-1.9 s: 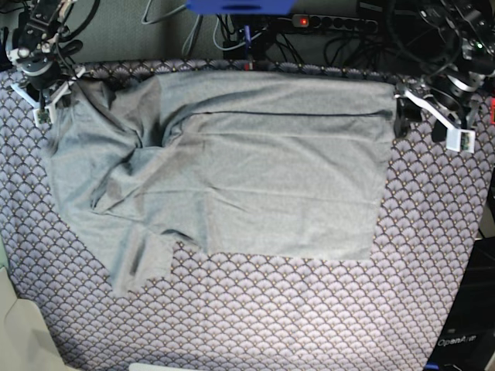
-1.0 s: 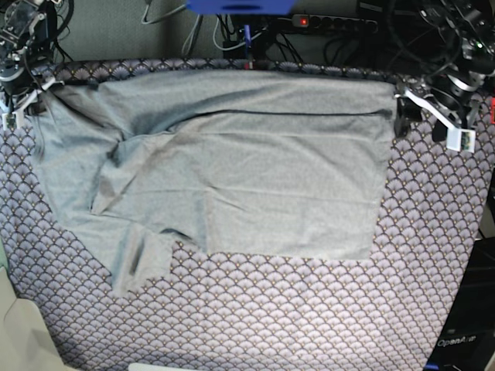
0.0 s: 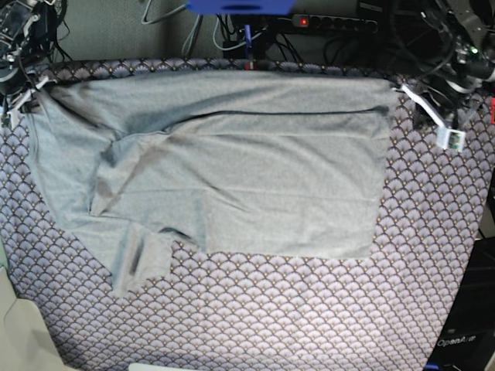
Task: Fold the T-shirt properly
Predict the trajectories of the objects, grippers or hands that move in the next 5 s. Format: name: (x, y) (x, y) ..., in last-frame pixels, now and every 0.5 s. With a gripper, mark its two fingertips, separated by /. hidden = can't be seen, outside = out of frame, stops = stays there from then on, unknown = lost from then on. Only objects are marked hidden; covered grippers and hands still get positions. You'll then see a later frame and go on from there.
robot's left gripper: (411, 127)/(411, 127) (366, 112)/(366, 112) (361, 102)/(361, 102) (387, 143)/(386, 143) (431, 156)/(431, 156) (337, 147)/(337, 146) (277, 117)/(277, 117) (278, 108)/(278, 108) (277, 121)/(277, 121) (276, 123)/(276, 123) (303, 194)/(303, 193)

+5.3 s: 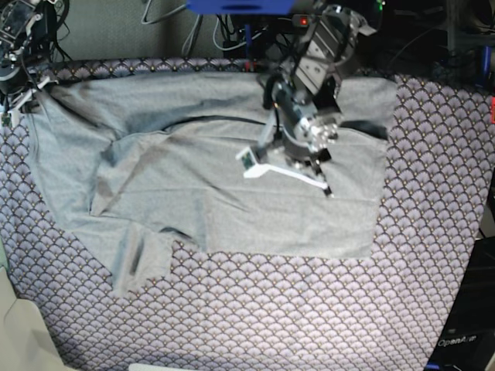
robot's left gripper: (295, 157)/(295, 157) (254, 116)/(254, 116) (257, 110)/(256, 110) (256, 144)/(256, 144) (297, 175)/(297, 175) (363, 143)/(363, 143) (414, 180)/(387, 165) (412, 181)/(380, 164) (426, 183)/(394, 165) (441, 174)/(409, 157) (441, 174)/(409, 157)
robot's right gripper: (33, 105)/(31, 105) (33, 105)/(31, 106) (33, 105)/(31, 105) (33, 105)/(31, 105) (32, 104)/(30, 104) (13, 114)/(11, 114) (13, 204)/(8, 204) (32, 153)/(24, 155) (50, 148)/(49, 148) (112, 121)/(111, 121) (145, 130)/(144, 131)

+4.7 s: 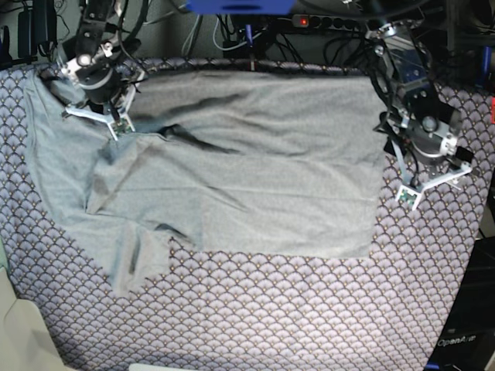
robot's left gripper: (441, 174)/(409, 157) (441, 174)/(409, 157) (435, 171)/(403, 154) (425, 170)/(395, 152) (425, 170)/(395, 153) (427, 170)/(396, 152) (429, 203)/(397, 186) (402, 235)/(372, 219) (386, 241)/(357, 225) (390, 240)/(361, 226) (376, 237)/(347, 225)
robot's right gripper: (125, 116)/(124, 117) (173, 176)/(172, 177) (149, 151)/(148, 152) (129, 139)/(128, 140) (133, 133)/(132, 134) (134, 184)/(133, 185) (95, 204)/(94, 205) (71, 209)/(55, 216) (70, 217)/(51, 224) (71, 217)/(58, 221) (72, 217)/(70, 217)

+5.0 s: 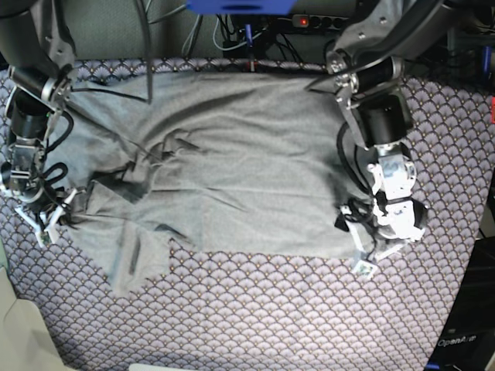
grey T-shirt: (208, 167) (208, 167) (208, 167) (208, 167) (208, 167) (208, 167) (210, 165) (209, 154) (209, 140) (210, 130) (210, 125)
robot's left gripper: (376, 237)/(347, 225) (392, 241)/(364, 244) (375, 253)/(347, 256) (365, 251)/(337, 253) (366, 250)/(340, 253) (351, 248)/(350, 248) (366, 243)/(365, 243) (380, 214)/(379, 214) (387, 183)/(386, 184) (397, 179)/(397, 179) (394, 156)/(394, 155)
robot's right gripper: (72, 217)/(70, 217) (72, 215)/(70, 216) (73, 213)/(71, 214) (73, 213)/(71, 213) (73, 212)/(71, 212) (73, 212)/(71, 212) (71, 192)/(70, 193) (45, 205)/(43, 206) (55, 153)/(53, 154) (30, 142)/(28, 142) (32, 110)/(30, 110)

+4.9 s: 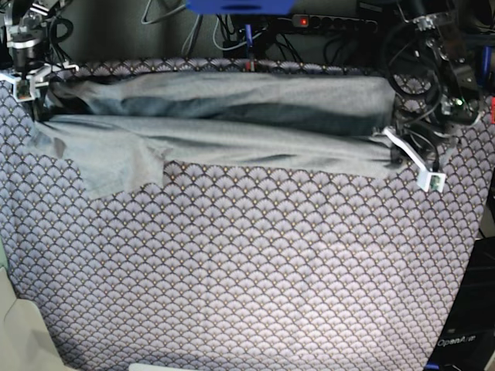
grey T-shirt: (210, 125) (210, 122) (209, 121) (209, 120) (207, 118) (204, 116) stops
robot's left gripper: (395, 161)/(394, 161) (393, 151)/(392, 151) (381, 132)/(379, 132) (388, 123)/(367, 114) (422, 131)/(401, 127) (422, 138)/(400, 134) stops
robot's right gripper: (38, 117)/(36, 117) (31, 95)/(29, 95) (36, 91)/(34, 91) (35, 90)/(33, 90) (35, 89)/(33, 89) (29, 79)/(28, 79) (36, 76)/(26, 75) (20, 66)/(8, 63) outside (69, 159)/(55, 163) (66, 164)/(45, 171)

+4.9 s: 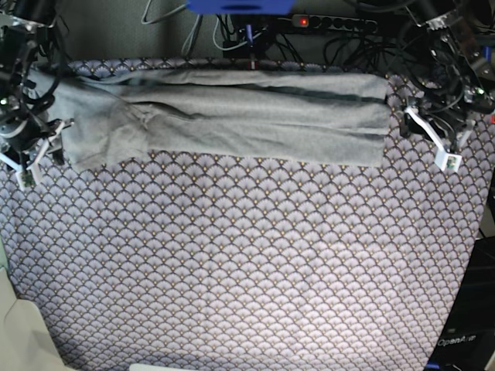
robot's left gripper: (423, 137)/(401, 133) (423, 137)/(401, 133) (423, 139)/(401, 135) (423, 144)/(402, 140) (423, 143)/(402, 138) (423, 143)/(402, 138) (423, 142)/(402, 137) (423, 142)/(402, 137) (422, 135)/(401, 131) (420, 136)/(387, 130) (387, 141)/(355, 136)
robot's right gripper: (63, 162)/(43, 170) (72, 158)/(53, 163) (88, 156)/(69, 161) (82, 158)/(81, 159) (84, 142)/(82, 143) (66, 108)/(65, 109) (41, 105)/(40, 105) (44, 93)/(43, 94) (46, 92)/(40, 93) (23, 100)/(17, 101) (37, 108)/(31, 109)

